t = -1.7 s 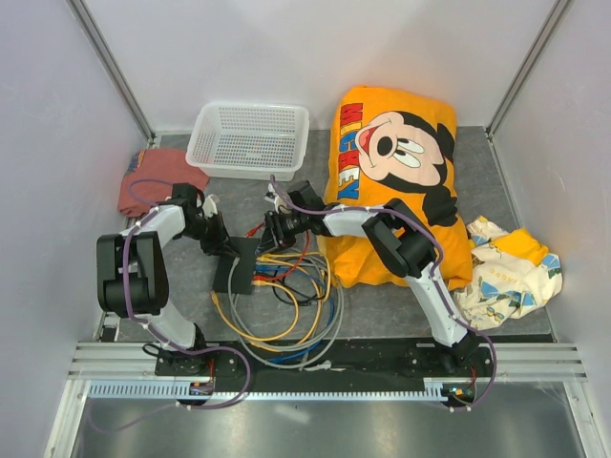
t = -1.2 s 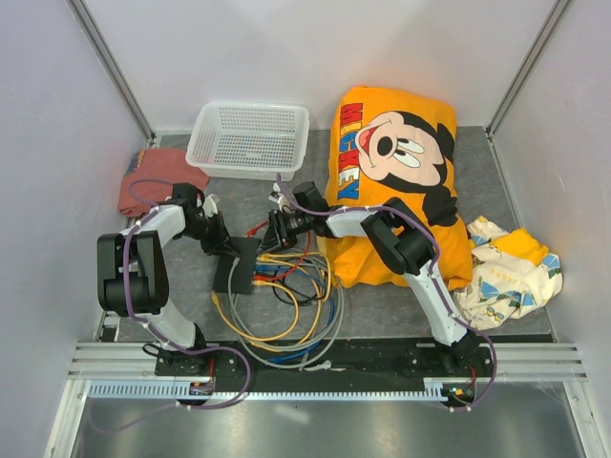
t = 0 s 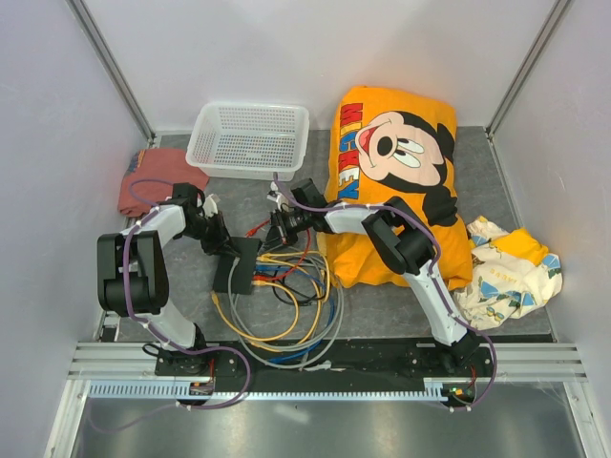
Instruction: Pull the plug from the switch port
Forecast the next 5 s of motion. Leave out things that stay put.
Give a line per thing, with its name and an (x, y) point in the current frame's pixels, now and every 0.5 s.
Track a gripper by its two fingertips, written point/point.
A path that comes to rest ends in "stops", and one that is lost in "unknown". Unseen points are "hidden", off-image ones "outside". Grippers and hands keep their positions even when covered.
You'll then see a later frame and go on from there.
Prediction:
yellow ethernet cable: (298, 301) (300, 302) (302, 303) (304, 304) (304, 305) (303, 296) (304, 283) (303, 296) (303, 300) (301, 298) (298, 296)
red ethernet cable: (284, 250) (286, 251) (289, 252) (292, 252) (290, 252) (289, 248) (294, 244) (290, 249) (288, 250) (278, 248) (270, 246)
robot's left gripper: (240, 253)/(240, 253) (240, 251)/(240, 251) (240, 251)/(240, 251) (240, 250)/(240, 250) (235, 246)/(235, 246) (233, 236)/(233, 236) (232, 234)/(232, 234) (228, 238)/(235, 235) (224, 250)/(224, 250) (215, 265)/(215, 265) (212, 250)/(212, 250)
robot's right gripper: (262, 254)/(262, 254) (267, 255)/(267, 255) (270, 256)/(270, 256) (275, 257)/(275, 257) (271, 258)/(271, 258) (290, 227)/(290, 227) (285, 188)/(286, 187) (282, 223)/(287, 218) (275, 246)/(275, 245) (257, 248)/(259, 247) (246, 246)/(252, 242)

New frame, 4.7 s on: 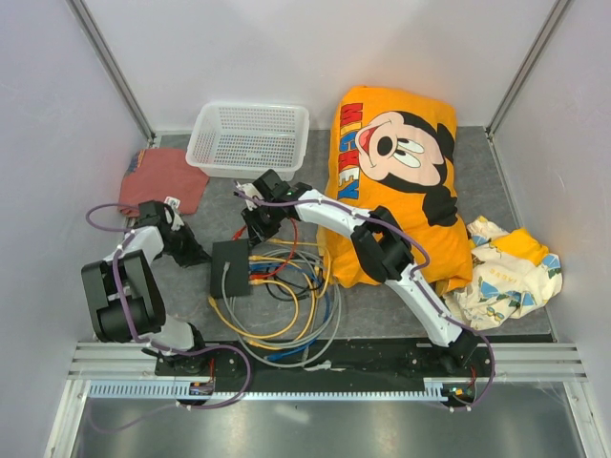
yellow ethernet cable: (300, 297) (298, 296) (298, 296) (298, 296) (298, 296) (298, 296) (298, 296) (298, 296) (302, 295) (303, 291) (310, 260)
yellow ethernet cable: (286, 302) (284, 301) (284, 301) (284, 301) (284, 301) (284, 301) (284, 301) (285, 301) (288, 301) (287, 295) (277, 265)
robot's left gripper: (211, 259)/(211, 259) (216, 247)/(216, 247) (221, 249)/(221, 249) stops
robot's right gripper: (250, 247)/(252, 245) (248, 246)/(255, 241) (252, 253)/(258, 250) (248, 254)/(254, 252) (245, 260)/(251, 258) (247, 260)/(250, 258) (248, 259)/(249, 259) (249, 259)/(249, 258) (259, 260)/(259, 259) (260, 245)/(260, 245) (251, 181)/(251, 181)

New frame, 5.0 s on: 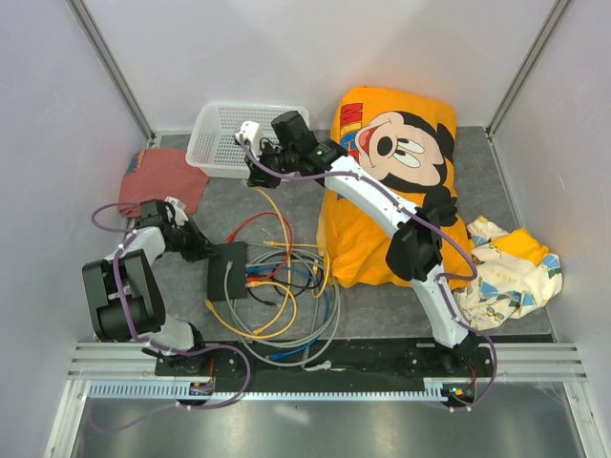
yellow ethernet cable: (278, 264) (271, 279) stops
robot's left gripper: (220, 251)/(220, 251) (219, 252)/(219, 252) (206, 248)/(208, 246) (203, 261)/(204, 260) (208, 230)/(208, 230) (217, 252)/(217, 252) stops
robot's right gripper: (250, 182)/(250, 182) (257, 203)/(264, 189) (258, 245)/(261, 242) (246, 254)/(249, 251) (246, 246)/(250, 243) (252, 251)/(258, 247) (244, 261)/(250, 257) (246, 262)/(250, 260) stops

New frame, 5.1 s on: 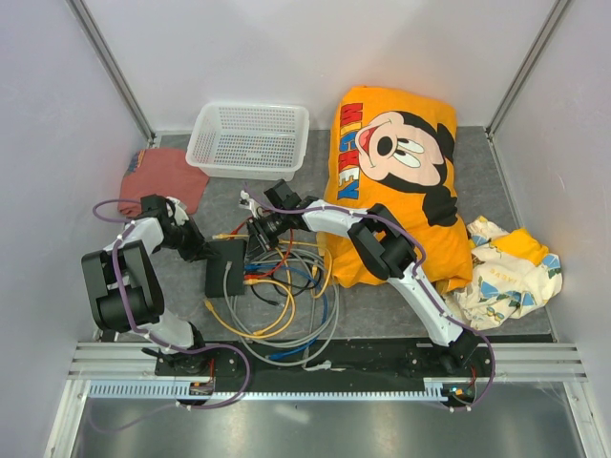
red ethernet cable: (268, 244) (268, 244) (268, 244) (268, 244) (269, 244) (269, 243) (270, 243) (280, 239) (269, 239) stops
robot's right gripper: (246, 264)/(247, 263) (247, 263)/(247, 263) (247, 263)/(247, 263) (247, 263)/(248, 263) (250, 258)/(250, 258) (250, 260)/(250, 259) (256, 257)/(256, 257) (280, 232)/(280, 232) (280, 177)/(284, 171) (261, 236)/(268, 229) (249, 259)/(255, 256)

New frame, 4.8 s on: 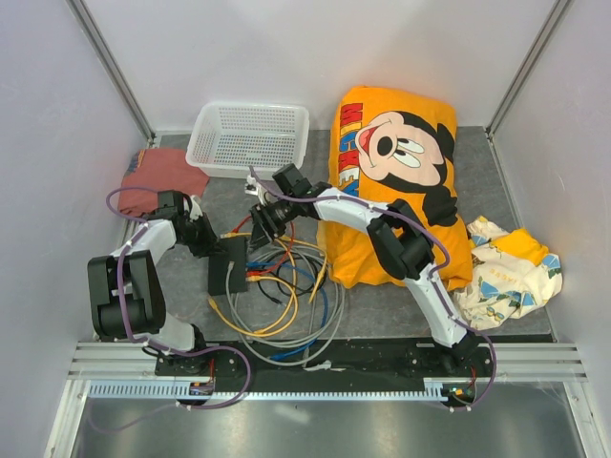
blue ethernet cable: (296, 306) (296, 306) (296, 306) (296, 306) (296, 306) (296, 306) (296, 306) (299, 306) (301, 305) (301, 286) (296, 279)
robot's right gripper: (250, 251)/(256, 246) (248, 265)/(252, 262) (247, 269)/(250, 267) (246, 265)/(249, 264) (247, 264)/(248, 264) (249, 265)/(249, 265) (249, 263)/(249, 263) (257, 263)/(257, 263) (258, 263)/(258, 263) (269, 229)/(269, 229) (253, 178)/(254, 175)

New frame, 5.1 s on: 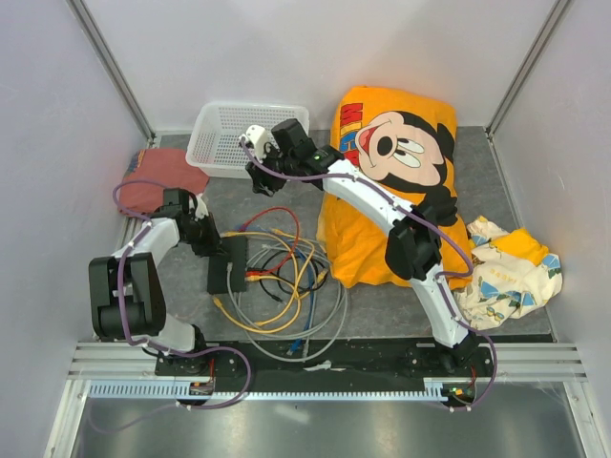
robot's right gripper: (254, 189)/(261, 178) (255, 241)/(262, 233) (250, 257)/(256, 252) (250, 266)/(254, 263) (248, 268)/(252, 266) (247, 269)/(251, 267) (247, 269)/(248, 269) (247, 269)/(247, 269) (250, 272)/(250, 272) (256, 271)/(256, 271) (270, 266)/(270, 266)

